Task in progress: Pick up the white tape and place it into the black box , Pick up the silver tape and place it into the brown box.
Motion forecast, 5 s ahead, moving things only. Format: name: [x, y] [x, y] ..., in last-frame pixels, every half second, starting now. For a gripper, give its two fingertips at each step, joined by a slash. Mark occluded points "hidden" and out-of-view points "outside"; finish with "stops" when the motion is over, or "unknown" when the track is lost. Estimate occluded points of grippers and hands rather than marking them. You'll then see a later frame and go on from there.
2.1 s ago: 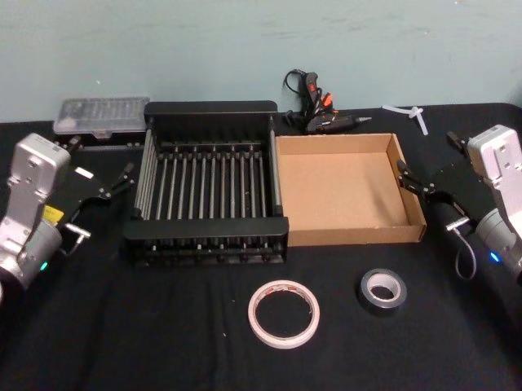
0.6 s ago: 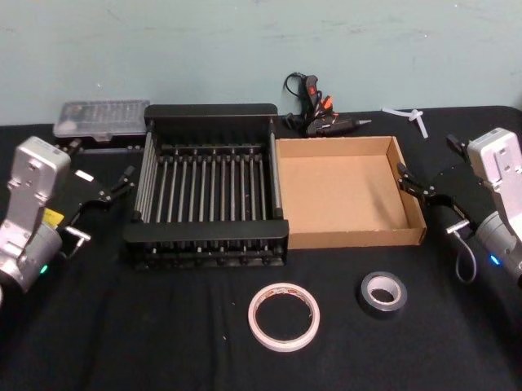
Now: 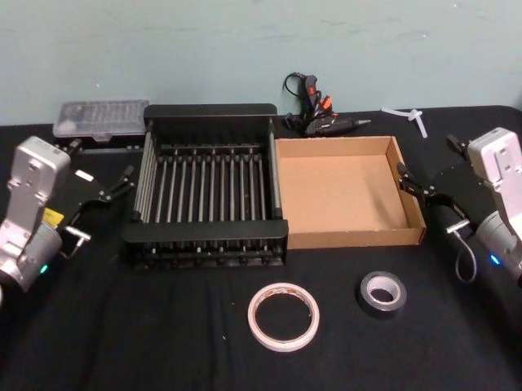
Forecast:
silver tape roll: [383, 292] [383, 292] [383, 292] [383, 292] [383, 292] [383, 292] [383, 292] [383, 292] [383, 292] [384, 278] [385, 263]
robot's right gripper: [401, 157]/[448, 133] [396, 159]/[442, 137] [388, 174]/[434, 152] [381, 216]/[425, 193] [382, 254]/[425, 230] [379, 270]/[421, 246] [378, 278]/[419, 253] [377, 278]/[418, 254] [384, 274]/[411, 258] [396, 268]/[403, 264] [397, 263]/[403, 260]

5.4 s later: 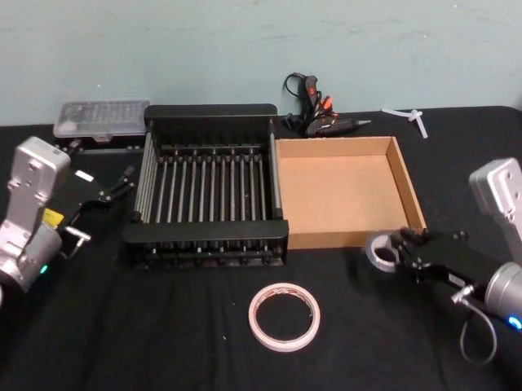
silver tape roll: [386, 252] [370, 189] [356, 148] [345, 164] [343, 178] [342, 183] stops
robot's right gripper: [395, 229]/[401, 225] [384, 166]/[391, 162] [368, 125]/[375, 122] [353, 140]/[359, 138] [351, 150]/[357, 147] [341, 152]/[365, 141] [333, 156]/[374, 137] [333, 155]/[374, 136] [332, 170]/[371, 148] [326, 220]/[363, 190] [305, 281]/[339, 244]

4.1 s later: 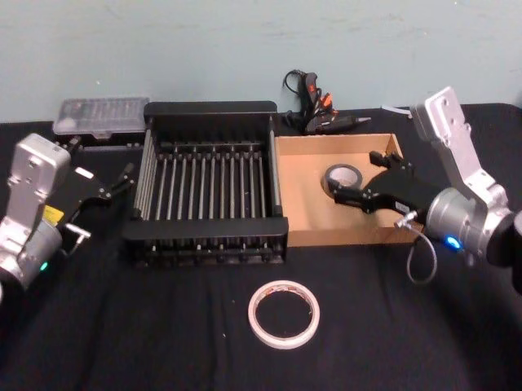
white tape roll: [284, 315] [284, 315] [284, 315] [284, 315] [284, 315] [284, 315] [284, 315] [284, 315] [285, 319] [289, 329] [288, 316]
robot's right gripper: [330, 178]/[370, 155] [323, 230]/[360, 199] [300, 288]/[333, 249] [285, 306]/[317, 266] [282, 306]/[314, 268] [282, 311]/[314, 273] [283, 313]/[315, 275] [285, 309]/[312, 277] [293, 300]/[305, 286] [299, 295]/[303, 291] [298, 287]/[302, 282]

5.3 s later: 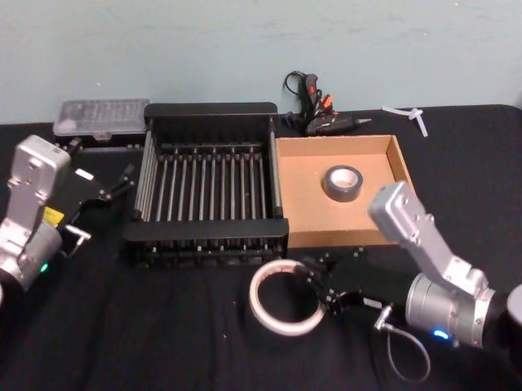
white tape roll: [288, 297] [280, 232] [262, 175] [233, 147] [216, 157] [215, 176] [221, 195] stops
robot's right gripper: [297, 261]/[301, 257] [295, 197]/[299, 193] [280, 137]/[285, 133] [252, 108]/[256, 105] [232, 133]/[236, 130] [231, 139]/[236, 136] [224, 141]/[240, 131] [215, 147]/[248, 125] [213, 148]/[251, 124] [225, 131]/[264, 108] [293, 111]/[336, 91]

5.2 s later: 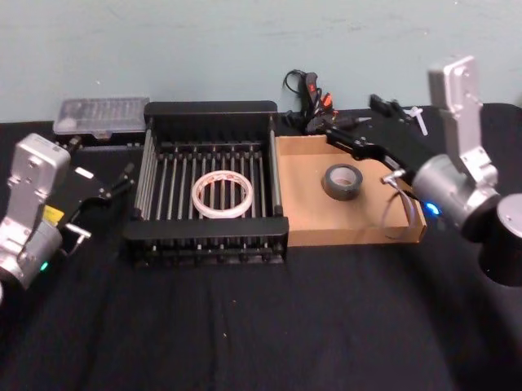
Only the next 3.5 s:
robot's right gripper: [329, 114]/[374, 97] [365, 146]/[411, 131] [367, 158]/[413, 144] stops

